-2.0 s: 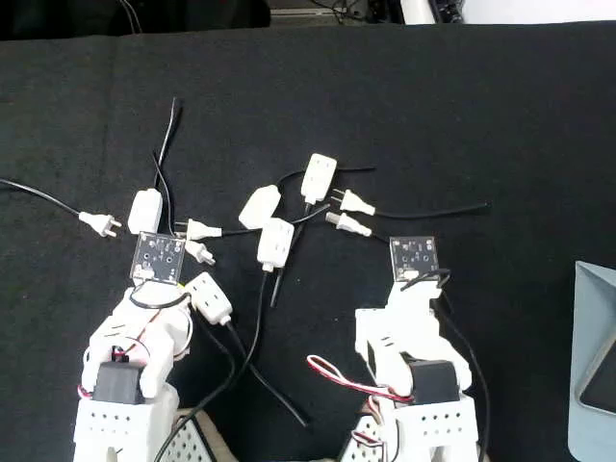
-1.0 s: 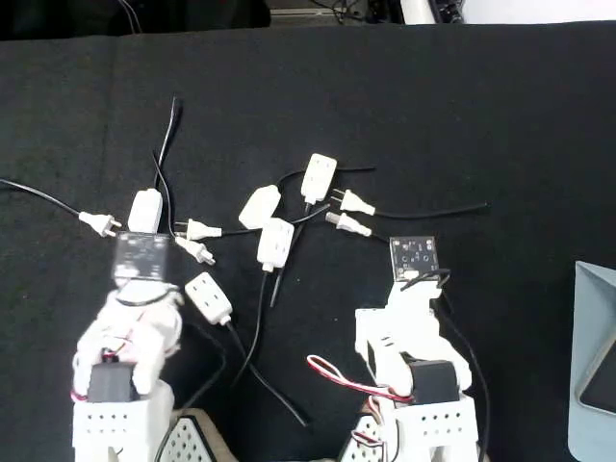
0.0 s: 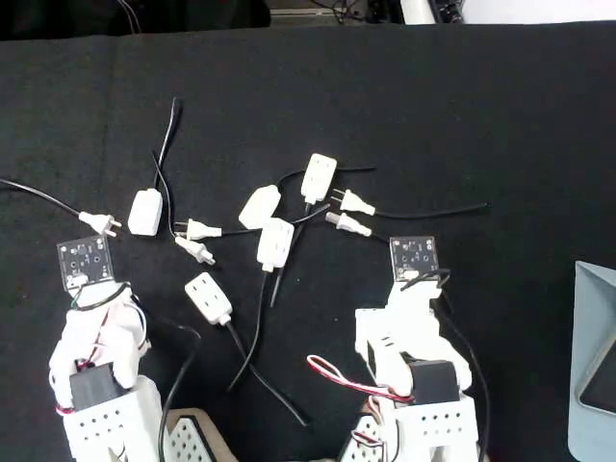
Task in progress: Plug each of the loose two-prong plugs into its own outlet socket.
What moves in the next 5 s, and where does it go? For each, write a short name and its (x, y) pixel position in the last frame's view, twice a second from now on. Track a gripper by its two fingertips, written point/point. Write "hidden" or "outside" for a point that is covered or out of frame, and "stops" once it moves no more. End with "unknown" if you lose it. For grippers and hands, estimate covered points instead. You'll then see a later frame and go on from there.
white two-prong plug with black cord: (349, 224) (349, 224) (349, 224) (349, 224) (349, 224) hidden hidden hidden (361, 243) (364, 250) (367, 258)
left gripper: (105, 287)/(115, 285) (145, 281)/(156, 282) (130, 281)/(141, 281) stops
right gripper: (397, 287)/(407, 286) (397, 287)/(407, 286) (385, 284)/(406, 279) (378, 250)/(401, 255) (371, 216)/(396, 230) (363, 214)/(378, 235) (359, 216)/(368, 239) (360, 224)/(370, 239) (359, 233)/(373, 242) (360, 242)/(374, 247) (361, 251)/(376, 253)

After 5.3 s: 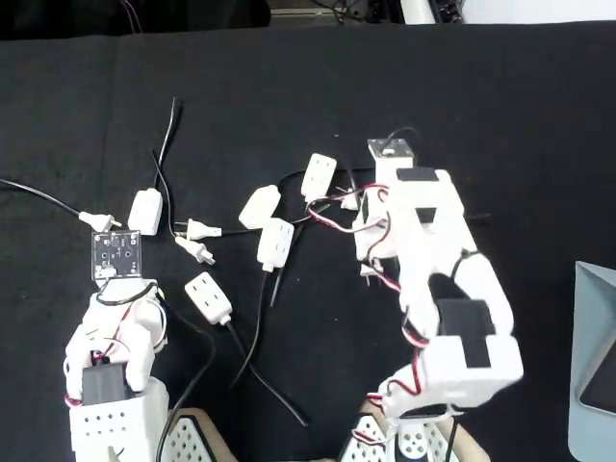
white two-prong plug with black cord: (369, 263) (367, 266) (366, 269) (365, 272) (360, 267) (356, 262) hidden (270, 282) (276, 286) (287, 282) (299, 276)
left gripper: (130, 281)/(141, 281) (130, 281)/(141, 281) (130, 281)/(141, 281) (130, 281)/(141, 281) (125, 268)/(136, 267) (121, 254)/(132, 253) (116, 221)/(126, 218) (160, 205)/(184, 201) (219, 235)/(247, 244) (217, 257)/(244, 264) (199, 275)/(226, 275)
right gripper: (361, 256)/(376, 256) (359, 260)/(375, 259) (358, 263)/(373, 261) (356, 267)/(372, 264) (352, 263)/(367, 260) (348, 260)/(363, 256) (327, 259)/(342, 253) (275, 282)/(289, 274) (270, 292)/(284, 283) (281, 288)/(295, 281) (292, 283)/(307, 277)

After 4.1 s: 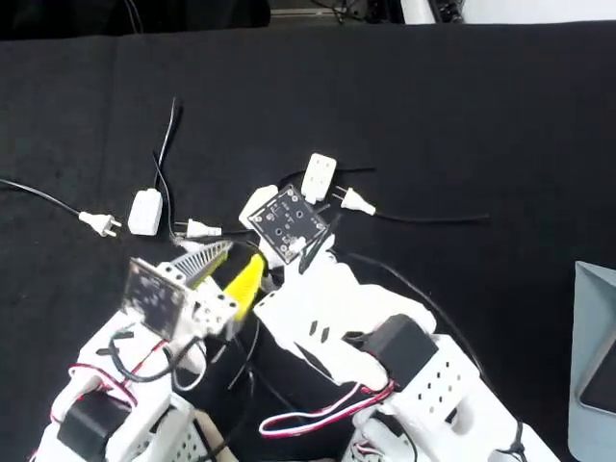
white two-prong plug with black cord: (277, 287) (289, 281) (301, 275) (311, 270) (311, 271) (311, 273) (312, 273) stops
white outlet socket with black cord: (209, 297) (209, 297) (209, 297) (209, 298) (210, 299) (209, 297) (206, 289) (218, 306) (225, 317) hidden hidden
left gripper: (231, 243)/(259, 255) (213, 261)/(241, 266) (195, 279)/(222, 278) (184, 295)/(213, 285) (198, 300)/(236, 278) (196, 301)/(233, 285) (192, 286)/(222, 282) (197, 289)/(234, 283) (202, 290)/(240, 286) (207, 286)/(238, 291) (209, 285)/(235, 297)
right gripper: (271, 293)/(285, 284) (283, 287)/(297, 280) (295, 282)/(310, 276) (304, 278)/(320, 272) (304, 279)/(320, 273) (304, 281)/(320, 275) stops

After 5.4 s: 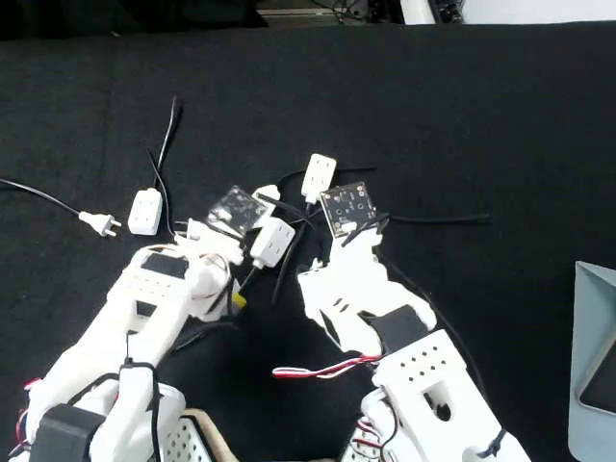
white two-prong plug with black cord: (317, 274) (284, 275) (245, 269) (223, 266) (219, 265) (218, 264) (218, 263) (218, 265) (220, 270) (221, 275) (223, 277)
white outlet socket with black cord: hidden (211, 291) (211, 291) (210, 291) (209, 291) (209, 291) (209, 291) (210, 293) (209, 297) (208, 301) (209, 305)
left gripper: (212, 294)/(244, 303) (148, 279)/(182, 274) (119, 283)/(153, 269) (117, 289)/(150, 273) (117, 289)/(150, 273) (117, 289)/(150, 273) (117, 289)/(150, 273) (117, 289)/(150, 273) (138, 266)/(172, 257) (158, 244)/(194, 240) (170, 237)/(209, 237)
right gripper: (309, 282)/(324, 276) (278, 283)/(293, 276) (240, 279)/(254, 269) (218, 276)/(232, 266) (214, 275)/(227, 265) (213, 273)/(226, 264) (213, 272)/(226, 263) (214, 274)/(227, 265) (215, 280)/(228, 270) (216, 285)/(230, 275) (218, 287)/(231, 277)

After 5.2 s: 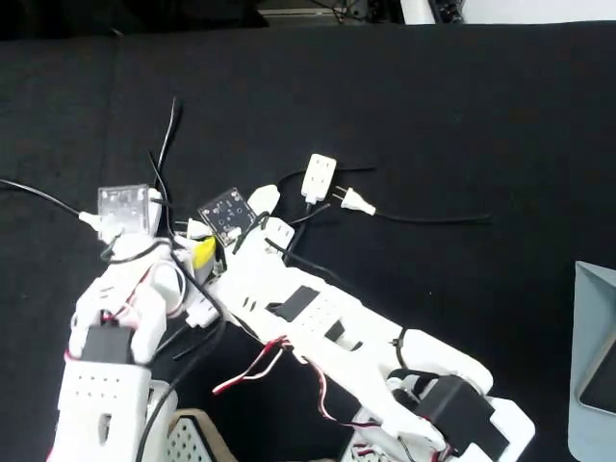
white two-prong plug with black cord: (223, 277) (223, 277) (222, 277) hidden hidden hidden hidden hidden hidden hidden (227, 263)
white outlet socket with black cord: (209, 306) (209, 307) (211, 310) (219, 319) (226, 323) (227, 323) (227, 322) (225, 317) (222, 309) (219, 302) (218, 300)
left gripper: (174, 236)/(215, 237) (159, 244)/(214, 244) (140, 249)/(194, 245) (140, 252)/(195, 248) (134, 252)/(188, 246) (134, 254)/(187, 247) (135, 254)/(188, 247) (133, 255)/(186, 247) (131, 256)/(184, 247) stops
right gripper: (218, 287)/(232, 277) (218, 287)/(232, 277) (218, 287)/(231, 276) (226, 288)/(239, 277) (237, 297)/(249, 286) (239, 299)/(251, 289) (241, 299)/(254, 288) (238, 292)/(250, 282) (229, 282)/(242, 272) (221, 272)/(234, 262) (219, 266)/(233, 256)

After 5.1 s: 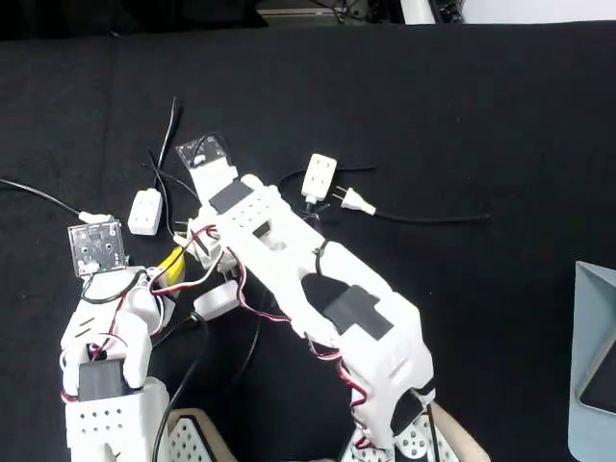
white two-prong plug with black cord: (227, 263) (227, 263) (226, 263) (220, 267) (220, 267) (220, 266) hidden (211, 255) (215, 267) (221, 275) hidden
left gripper: (128, 257)/(181, 246) (128, 257)/(181, 246) (128, 257)/(181, 246) (128, 257)/(181, 246) (128, 257)/(181, 246) (128, 257)/(181, 246) (126, 254)/(179, 244) (122, 239)/(173, 226) (140, 228)/(193, 219) (154, 225)/(209, 225) (151, 228)/(207, 230)
right gripper: (219, 265)/(233, 255) (219, 265)/(233, 255) (219, 265)/(232, 255) (214, 269)/(227, 259) (214, 269)/(227, 259) (213, 268)/(226, 258) (211, 255)/(225, 246) (208, 261)/(222, 251) (211, 277)/(225, 267) (214, 280)/(238, 273) (210, 273)/(248, 269)

